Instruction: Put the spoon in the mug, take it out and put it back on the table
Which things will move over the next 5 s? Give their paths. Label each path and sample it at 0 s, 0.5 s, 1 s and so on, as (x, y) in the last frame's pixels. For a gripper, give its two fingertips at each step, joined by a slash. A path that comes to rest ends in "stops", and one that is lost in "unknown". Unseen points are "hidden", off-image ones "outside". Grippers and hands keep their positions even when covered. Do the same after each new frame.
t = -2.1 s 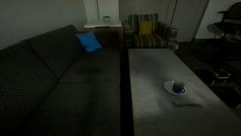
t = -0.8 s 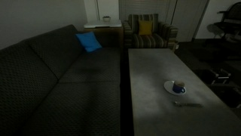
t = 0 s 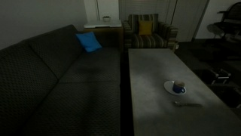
gripper: outside outside outside outside outside outside outside outside (223, 55)/outside (223, 59)/outside (223, 71)/(239, 83)

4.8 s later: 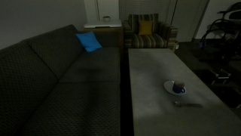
gripper: (224, 66)/outside (214, 77)/(228, 88) (203, 82)/(212, 93) (199, 86)/(207, 97) (189, 94)/(200, 104) (192, 103)/(203, 112) (196, 100)/(206, 109) (195, 99)/(204, 108) (195, 100)/(203, 109) (196, 101)/(200, 111) (196, 102)/(199, 113)

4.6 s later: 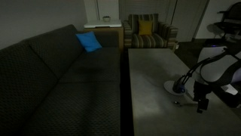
metal spoon: (188, 105) (188, 105) (188, 105) (188, 105) (188, 105) (188, 104) (188, 104) (187, 102) (189, 100) (192, 99) (193, 95)
gripper: (196, 102)/(200, 112) (196, 103)/(200, 113) (198, 104)/(204, 115) (196, 104)/(202, 114) (196, 104)/(202, 114) (196, 104)/(199, 109) (197, 106)/(198, 107) (196, 104)/(197, 106) (197, 101)/(198, 103) (201, 101)/(202, 103) (202, 98)/(203, 100)

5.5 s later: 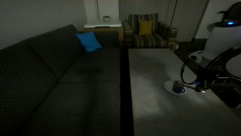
metal spoon: (189, 87) (191, 77) (192, 76) (193, 76) (194, 76) (196, 76) (198, 76) (195, 79) (195, 77) (196, 74) (196, 75)
gripper: (197, 89)/(198, 91) (199, 79)/(200, 81) (202, 76)/(202, 78) (202, 76)/(203, 78) (203, 77)/(203, 78) (213, 75)/(214, 77) (209, 72)/(210, 74) (204, 77)/(205, 79) (203, 73)/(205, 75) (204, 69)/(205, 71) (203, 70)/(204, 72)

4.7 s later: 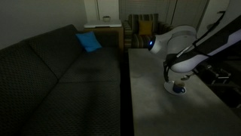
metal spoon: (195, 73) (196, 76) (196, 77) (194, 79) (194, 79) (194, 78) (195, 76) (196, 76) (194, 76) (192, 75) (192, 75)
gripper: (203, 69)/(205, 71) (204, 72)/(205, 74) (204, 72)/(206, 74) (203, 76)/(204, 79) (205, 72)/(207, 74) (206, 70)/(207, 72) (202, 72)/(204, 73) (205, 71)/(206, 73) (202, 72)/(203, 75) (194, 78)/(195, 80) (201, 74)/(202, 76)

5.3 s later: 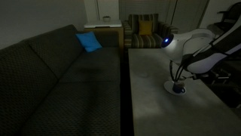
metal spoon: (192, 77) (190, 80) (189, 82) (188, 84) stops
gripper: (201, 76)/(201, 78) (199, 78)/(200, 80) (198, 80)/(199, 82) (198, 80)/(200, 83) (199, 80)/(200, 83) (196, 77)/(202, 85) (193, 72)/(200, 83) (186, 65)/(195, 74) (184, 64)/(194, 73) (182, 66)/(191, 74) (185, 71)/(196, 79)

